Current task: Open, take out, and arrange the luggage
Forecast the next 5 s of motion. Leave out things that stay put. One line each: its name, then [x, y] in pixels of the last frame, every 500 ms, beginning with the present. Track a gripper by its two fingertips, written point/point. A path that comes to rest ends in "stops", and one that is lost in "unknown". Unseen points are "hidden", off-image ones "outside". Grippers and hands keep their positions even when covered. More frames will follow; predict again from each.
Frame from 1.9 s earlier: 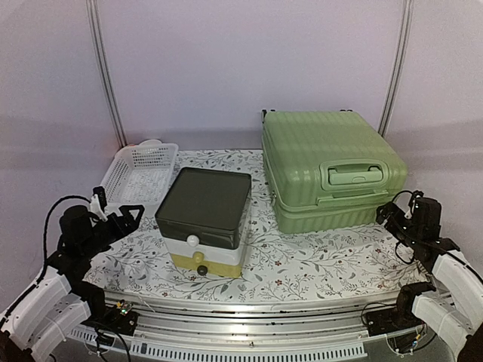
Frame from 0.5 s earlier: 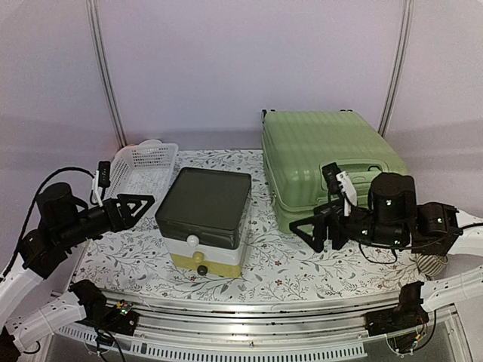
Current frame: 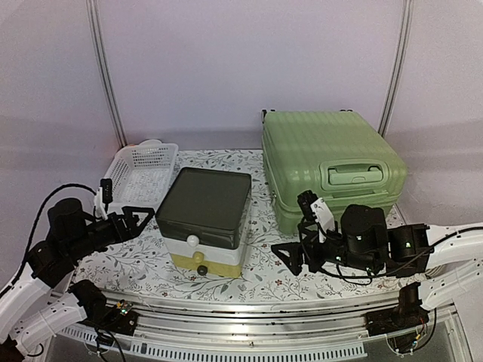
three-drawer organizer box: [205, 220] [205, 220] [205, 220] [205, 220] [204, 219] [202, 218] [202, 217] [200, 217] [199, 216] [197, 212] [196, 211]
robot's left gripper: [140, 218]/[155, 212] [137, 233]/[150, 219] [145, 256]/[155, 240] [157, 264]/[165, 251] [160, 264]/[168, 252] [162, 269]/[170, 258] [163, 269]/[171, 258] [164, 267]/[172, 256] stops
robot's right gripper: [272, 247]/[298, 227] [267, 263]/[289, 236] [245, 298]/[262, 268] [235, 284]/[254, 262] [234, 270]/[251, 252] [231, 267]/[248, 249] [230, 267]/[246, 249] [228, 267]/[245, 248] [228, 265]/[244, 247] [225, 258]/[242, 242] [226, 259]/[244, 241]

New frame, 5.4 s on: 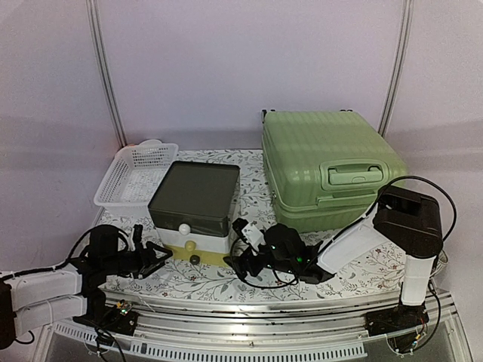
three-drawer organizer box: [196, 211] [197, 204] [198, 199] [198, 199] [198, 199] [198, 199] [198, 199] [198, 199] [198, 199] [204, 195] [209, 187]
robot's left gripper: [165, 263]/[172, 254] [170, 257]/[176, 250] [177, 246]/[184, 239] [176, 252]/[182, 249] [187, 258]/[193, 256] [193, 256]/[197, 254] [198, 248]/[200, 246] [198, 256]/[198, 256] [197, 249]/[197, 249] [198, 249]/[198, 249] [208, 230]/[208, 230]
robot's right gripper: [226, 257]/[245, 239] [225, 252]/[241, 236] [228, 239]/[248, 225] [236, 246]/[252, 231] [257, 252]/[264, 241] [262, 260]/[269, 248] [260, 256]/[267, 244] [259, 255]/[267, 243] [261, 256]/[269, 245] stops

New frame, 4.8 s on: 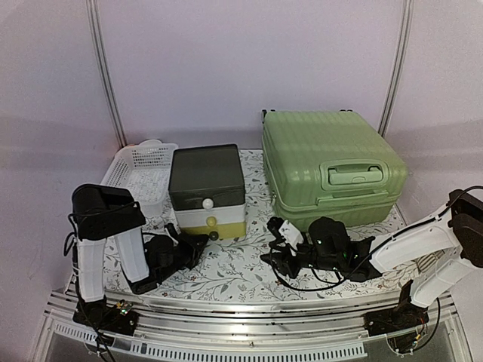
three-drawer organizer box: [208, 192] [210, 181] [211, 174] [211, 173] [211, 173] [211, 173] [210, 173] [208, 167] [206, 156] [207, 150] [208, 146]
robot's left gripper: [206, 236]/[206, 236] [208, 216]/[208, 216] [202, 213]/[202, 213] [195, 215]/[199, 212] [194, 224]/[204, 225] [212, 227]/[219, 235] [215, 226]/[215, 226] [212, 211]/[212, 211] [208, 198]/[208, 198] [209, 188]/[209, 188] [211, 180]/[211, 180]
robot's right gripper: [262, 256]/[270, 245] [263, 257]/[271, 245] [265, 256]/[273, 244] [287, 249]/[296, 237] [292, 251]/[302, 240] [299, 249]/[309, 239] stops

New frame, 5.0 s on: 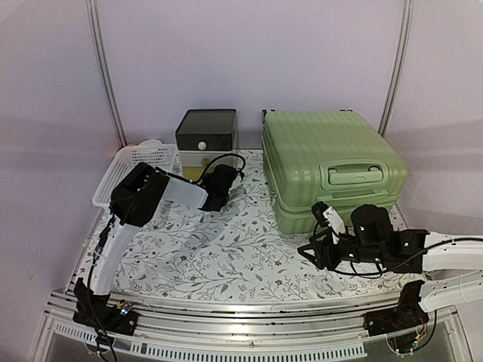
robot's left gripper: [211, 180]/[211, 180] [205, 183]/[208, 189] [203, 191]/[214, 206] [191, 187]/[216, 207] [180, 186]/[210, 201] [180, 184]/[210, 198] [181, 186]/[210, 199] [182, 187]/[211, 201] [185, 189]/[214, 202] [193, 198]/[220, 211] [208, 209]/[232, 223]
robot's right gripper: [299, 249]/[310, 239] [295, 248]/[308, 237] [289, 249]/[309, 231] [288, 244]/[309, 227] [288, 228]/[313, 217] [288, 229]/[313, 218] [288, 231]/[313, 219] [288, 231]/[312, 219] [287, 230]/[311, 218] [287, 226]/[312, 214] [288, 207]/[315, 197]

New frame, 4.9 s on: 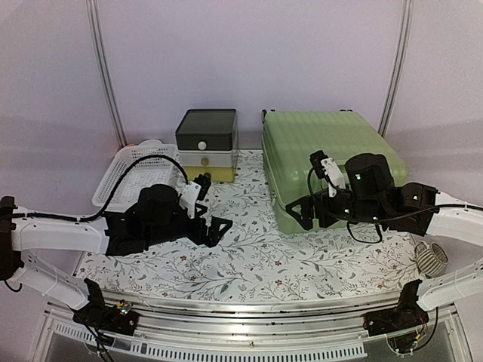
robot's left gripper: [206, 209]/[231, 223] [212, 209]/[235, 223] [214, 209]/[236, 224] [225, 212]/[245, 226] [241, 214]/[259, 227] [243, 209]/[260, 224] [248, 210]/[264, 226] [252, 211]/[267, 227] [254, 213]/[268, 228] [262, 212]/[271, 223] [254, 207]/[261, 216]
robot's right gripper: [287, 207]/[314, 197] [288, 207]/[316, 196] [290, 207]/[318, 197] [291, 187]/[320, 179] [296, 156]/[327, 151] [304, 153]/[335, 148] [308, 156]/[339, 152] [311, 157]/[342, 153] [314, 162]/[344, 157] [318, 163]/[348, 159] [319, 164]/[349, 160]

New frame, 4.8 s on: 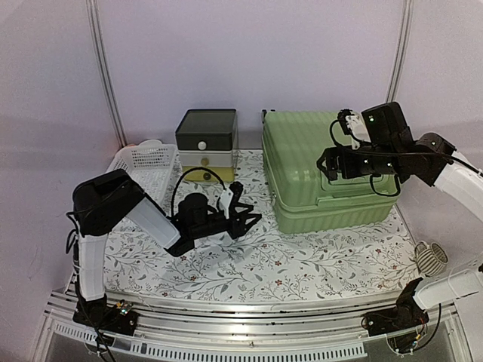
robot's left gripper: [253, 208]/[261, 216] [260, 204]/[266, 212] [269, 204]/[272, 210] [271, 203]/[272, 206] [271, 204]/[273, 208] [267, 205]/[270, 210] [271, 198]/[274, 202] [273, 201]/[273, 201] [272, 204]/[272, 204] [276, 214]/[276, 214] [279, 220]/[279, 220]
robot's right gripper: [319, 163]/[349, 159] [317, 165]/[347, 161] [317, 165]/[347, 161] [317, 165]/[347, 161] [317, 171]/[346, 166] [317, 174]/[347, 169] [319, 174]/[349, 168] [319, 176]/[349, 170] [316, 190]/[345, 184] [311, 202]/[337, 195] [306, 207]/[332, 196]

